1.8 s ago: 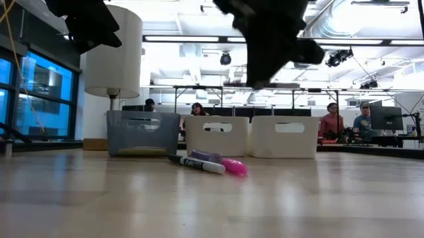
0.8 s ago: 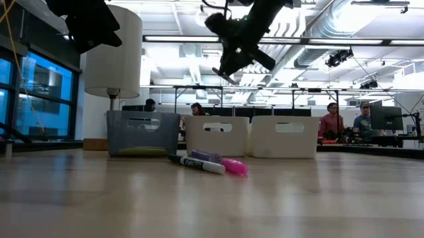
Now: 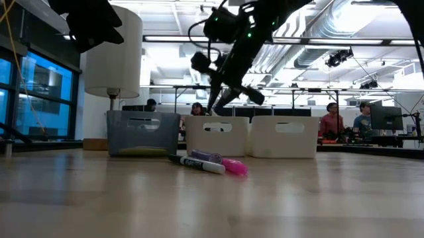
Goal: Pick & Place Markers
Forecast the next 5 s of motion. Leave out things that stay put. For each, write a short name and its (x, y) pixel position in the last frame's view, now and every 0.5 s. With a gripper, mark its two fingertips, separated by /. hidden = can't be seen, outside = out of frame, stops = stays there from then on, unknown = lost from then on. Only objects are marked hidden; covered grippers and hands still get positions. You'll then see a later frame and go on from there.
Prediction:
pink highlighter: (231, 166) (231, 166) (231, 166) (231, 166) (231, 166) (231, 166) (231, 166) (231, 166) (233, 166) (236, 167) (240, 166)
robot's left gripper: (122, 40)/(121, 26) (122, 40)/(121, 26) (122, 40)/(121, 26) (122, 41)/(120, 26) (122, 41)/(120, 26) (119, 40)/(117, 25) (117, 39)/(113, 23) (116, 40)/(113, 24) (115, 41)/(112, 26) stops
robot's right gripper: (207, 111)/(210, 113) (206, 118)/(210, 120) (205, 115)/(209, 117) (208, 88)/(212, 91) (211, 74)/(216, 79) (221, 83)/(229, 90) (219, 125)/(244, 137) (222, 148)/(248, 158) (225, 185)/(251, 190) (240, 193)/(258, 192) (260, 201)/(267, 195)

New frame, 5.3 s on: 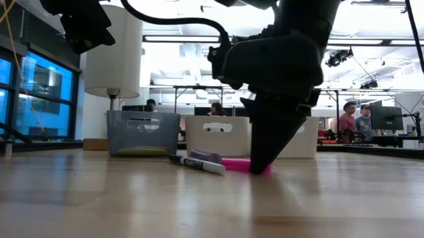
pink highlighter: (243, 166) (246, 164) (250, 163) (252, 161) hidden hidden hidden hidden hidden hidden hidden
purple marker: (206, 157) (208, 158) (210, 158) (213, 158) (216, 158) (219, 159) stops
robot's left gripper: (114, 42)/(110, 27) (113, 42)/(109, 27) (113, 42)/(109, 27) (114, 40)/(110, 25) (134, 19)/(130, 1) outside outside outside outside outside outside
robot's right gripper: (279, 206)/(282, 197) (273, 204)/(283, 199) (269, 198)/(273, 197) (280, 170)/(284, 170) (266, 95)/(270, 96) outside outside outside outside stops

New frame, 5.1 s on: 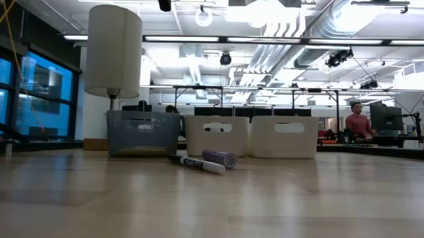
pink highlighter: hidden hidden hidden (185, 2) (156, 33) (145, 71) (140, 108) (139, 114) hidden hidden hidden
robot's left gripper: outside outside outside outside (161, 25)/(162, 22) (145, 63)/(147, 62) (148, 99)/(150, 98) (144, 114)/(145, 113) (144, 114)/(146, 113) (142, 114)/(147, 113) (146, 96)/(149, 92)
robot's right gripper: outside outside outside outside/(297, 4) outside/(297, 2) outside/(293, 1) outside outside outside outside outside

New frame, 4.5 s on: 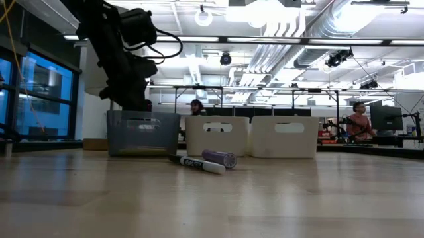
black and white Expo marker: (197, 164) (197, 164) (197, 164) (197, 164) (197, 164) (197, 164) (197, 164) (196, 164) (196, 164) (197, 163) (201, 149)
robot's left gripper: (142, 114)/(147, 113) (146, 96)/(149, 92) (135, 62)/(137, 55) (112, 50)/(112, 43) (138, 76)/(131, 72) (159, 125)/(149, 124) (168, 149)/(156, 150) (182, 147)/(170, 149) (185, 152)/(172, 155) (179, 165)/(169, 167) (175, 162)/(170, 163)
robot's right gripper: outside outside outside/(275, 12) (217, 23)/(226, 40) (246, 59)/(258, 69) (294, 60)/(304, 69) (313, 32)/(323, 43) (349, 6)/(357, 18) (349, 8)/(357, 19) (347, 9)/(355, 20) (345, 9)/(353, 20)

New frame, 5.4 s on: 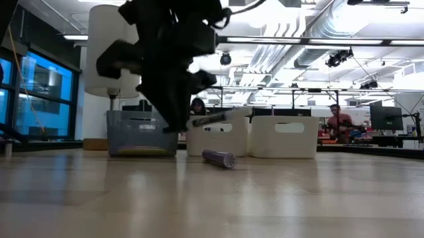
black and white Expo marker: (208, 120) (252, 58) (281, 17) (286, 7) (286, 4) (286, 4) (286, 7) (278, 15) (248, 28) (233, 44) hidden
robot's left gripper: (182, 130)/(178, 130) (231, 77)/(229, 76) (265, 37)/(265, 34) (275, 21)/(275, 17) (276, 17)/(277, 13) (276, 17)/(277, 13) (268, 25)/(268, 8) (192, 31)/(191, 19) (136, 40)/(133, 25) (118, 22)/(117, 3) (117, 18)/outside
robot's right gripper: outside/(354, 6) (351, 11)/(352, 33) (311, 1)/(314, 18) outside outside outside outside outside (247, 8)/(248, 10) (230, 25)/(231, 28) (222, 68)/(224, 70)

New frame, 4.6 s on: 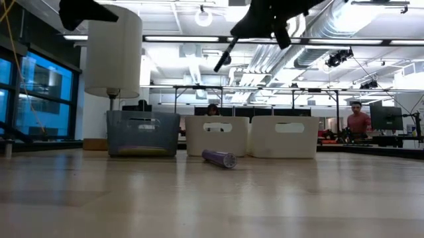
robot's left gripper: (118, 17)/outside (117, 17)/outside (117, 17)/outside (117, 18)/outside (116, 19)/outside (116, 18)/outside (115, 19)/outside (111, 19)/outside (102, 11)/outside (92, 7)/outside (90, 6)/outside
robot's right gripper: (230, 32)/(232, 35) (221, 78)/(223, 80) (216, 95)/(216, 95) (209, 89)/(210, 91) (206, 80)/(210, 90) (203, 63)/(209, 78) (204, 100)/(216, 108) (209, 126)/(222, 131) (204, 126)/(218, 131) (189, 133)/(208, 140) (192, 134)/(216, 143)

